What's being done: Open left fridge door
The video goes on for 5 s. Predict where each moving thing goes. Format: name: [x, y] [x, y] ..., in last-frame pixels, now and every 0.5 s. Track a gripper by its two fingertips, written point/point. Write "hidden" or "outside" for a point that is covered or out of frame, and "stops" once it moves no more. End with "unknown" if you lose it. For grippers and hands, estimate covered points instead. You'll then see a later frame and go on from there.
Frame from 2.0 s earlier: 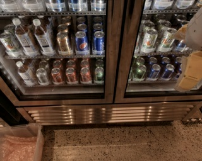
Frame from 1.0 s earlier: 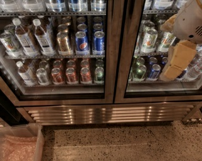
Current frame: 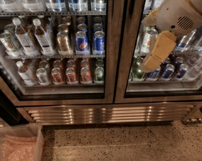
robot gripper with yellow fingers: [142, 69]/[143, 22] [132, 59]/[138, 16] [126, 50]/[131, 9] [120, 47]/[128, 6] [115, 43]/[124, 3] [111, 40]/[122, 0] [110, 39]/[121, 0] [109, 39]/[121, 1] [109, 40]/[121, 1] [109, 40]/[121, 1] [107, 36]/[120, 4]

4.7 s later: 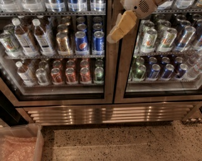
steel-framed glass fridge door: [59, 51] [59, 51] [59, 51] [59, 51] [59, 51] [59, 51] [59, 52] [59, 53] [59, 53] [60, 55] [60, 55]
robot gripper with yellow fingers: [109, 40]/[121, 1] [107, 34]/[119, 6] [107, 27]/[116, 11] [109, 21]/[115, 15] [110, 21]/[115, 15] [110, 19]/[116, 14] [110, 18]/[116, 13] [110, 19]/[116, 14] [110, 19]/[116, 14] [110, 24]/[117, 18] [111, 24]/[117, 18]

